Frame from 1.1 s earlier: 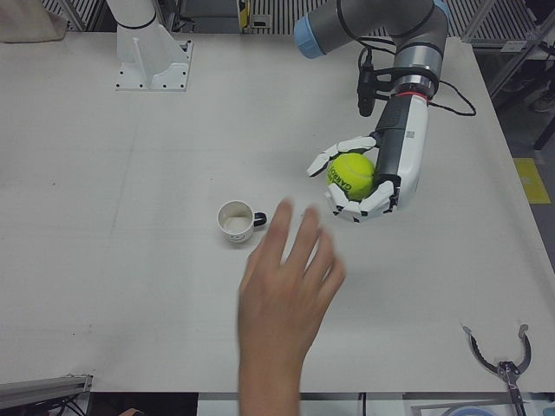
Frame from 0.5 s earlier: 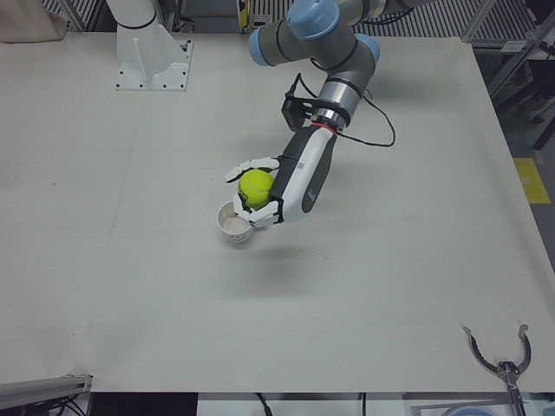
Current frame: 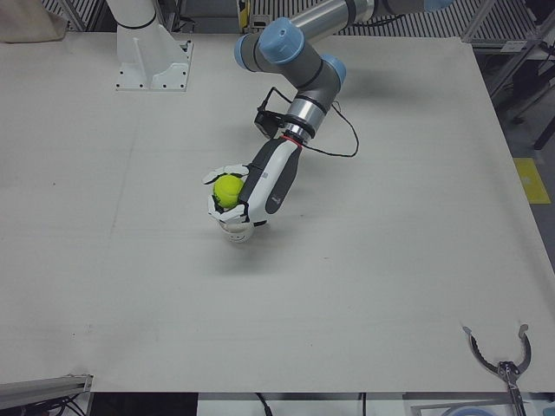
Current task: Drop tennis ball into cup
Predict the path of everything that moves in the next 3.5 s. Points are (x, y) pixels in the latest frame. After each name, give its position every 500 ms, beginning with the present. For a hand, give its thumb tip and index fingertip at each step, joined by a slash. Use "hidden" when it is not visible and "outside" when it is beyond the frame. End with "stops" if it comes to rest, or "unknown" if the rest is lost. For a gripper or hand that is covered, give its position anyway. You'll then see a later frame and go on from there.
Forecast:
yellow tennis ball: (229, 191) (226, 189) (227, 196) (231, 209) (234, 217) (235, 219) stops
robot hand: (205, 182)/(211, 197) (206, 181)/(208, 196) (207, 180)/(207, 201) (207, 179)/(207, 211) (206, 171)/(204, 209) (202, 155)/(200, 193) (198, 139)/(195, 177) (196, 129)/(193, 168)

